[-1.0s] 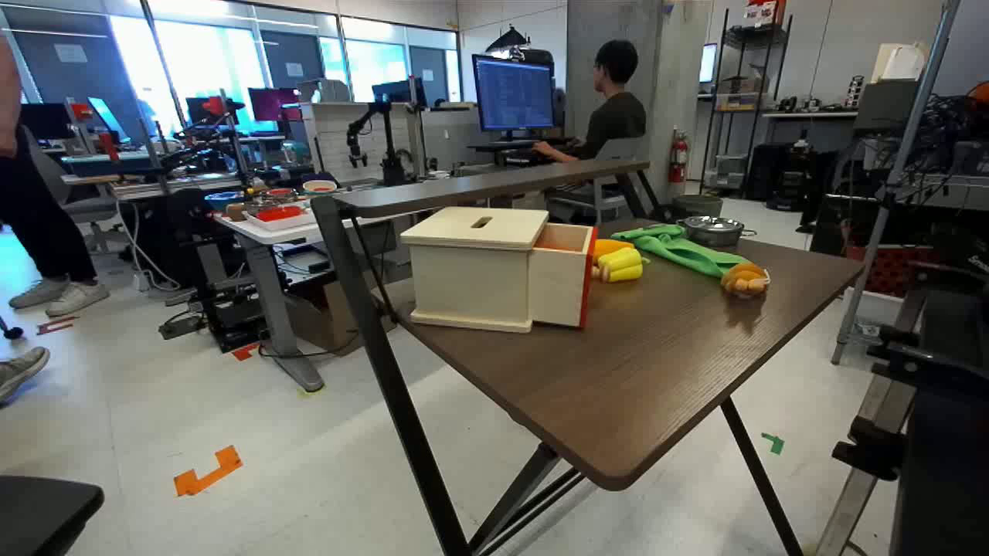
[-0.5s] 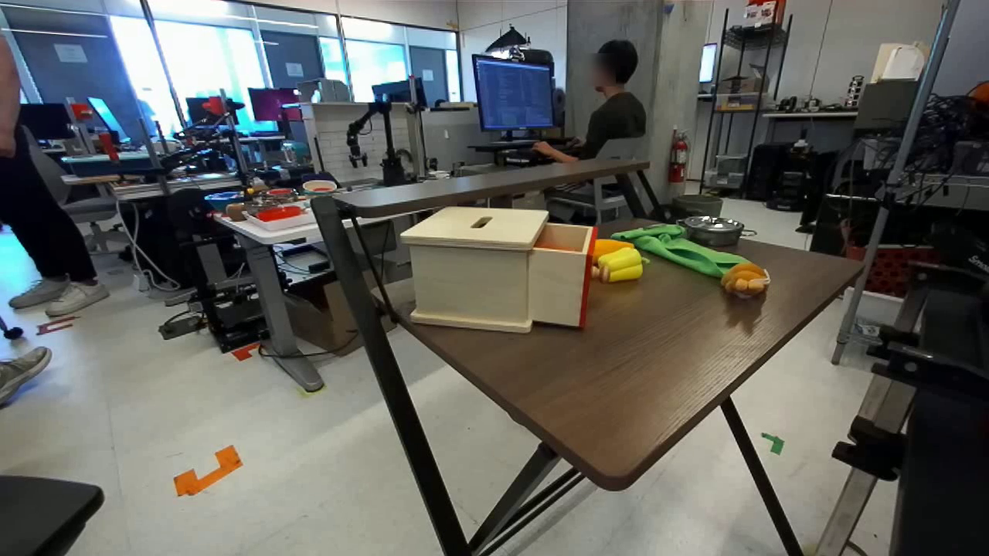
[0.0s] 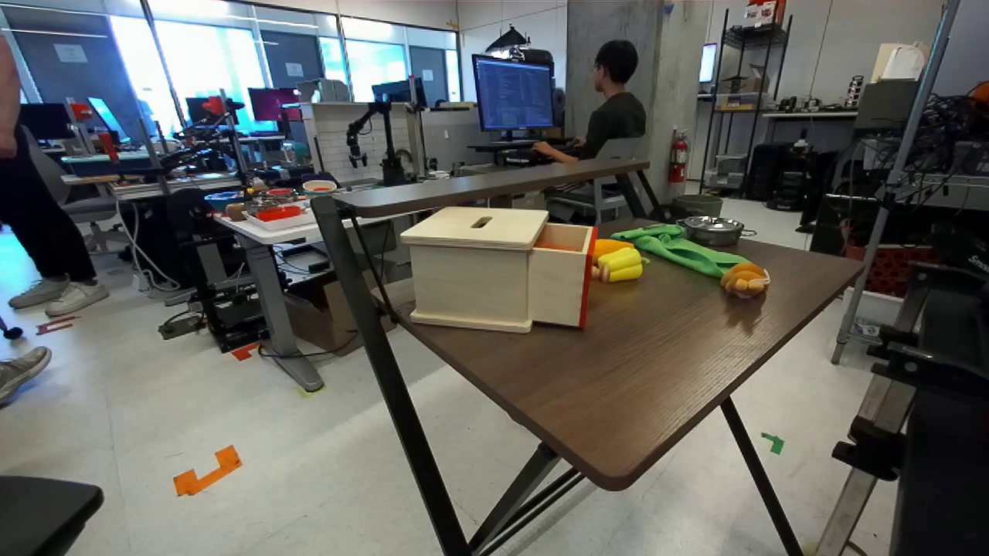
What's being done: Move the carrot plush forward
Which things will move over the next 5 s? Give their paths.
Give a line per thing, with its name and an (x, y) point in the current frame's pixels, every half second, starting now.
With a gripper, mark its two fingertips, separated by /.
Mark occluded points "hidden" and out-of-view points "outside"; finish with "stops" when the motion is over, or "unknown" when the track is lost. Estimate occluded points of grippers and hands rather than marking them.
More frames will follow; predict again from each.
carrot plush: (598, 249) (598, 249) (598, 249) (598, 249) (598, 249) (599, 247) (600, 246) (596, 239) (590, 225) (583, 199) (635, 201)
gripper: outside (788, 82)/(753, 75) (706, 174)/(657, 172) (662, 200)/(611, 197) (640, 218)/(590, 214) (633, 242)/(584, 239) (618, 259)/(598, 259) (614, 251)/(608, 251) (594, 231)/(587, 231) (591, 209)/(584, 209) (650, 212)/(644, 213)

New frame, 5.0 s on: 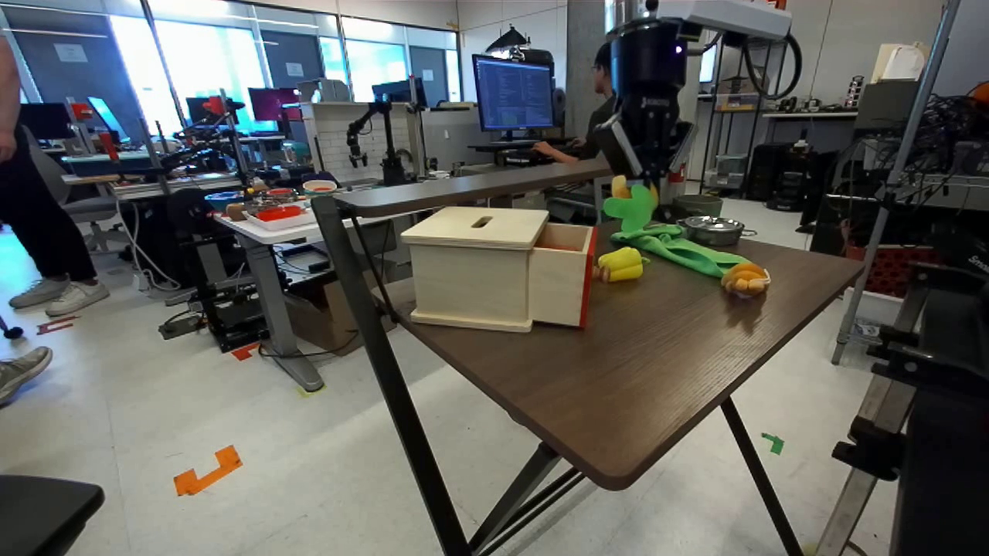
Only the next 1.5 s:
carrot plush: (635, 201) (687, 247) (714, 287) (726, 314)
gripper: (650, 212)/(644, 213) (711, 257)/(705, 259) (737, 295)/(732, 298) (753, 312)/(736, 325)

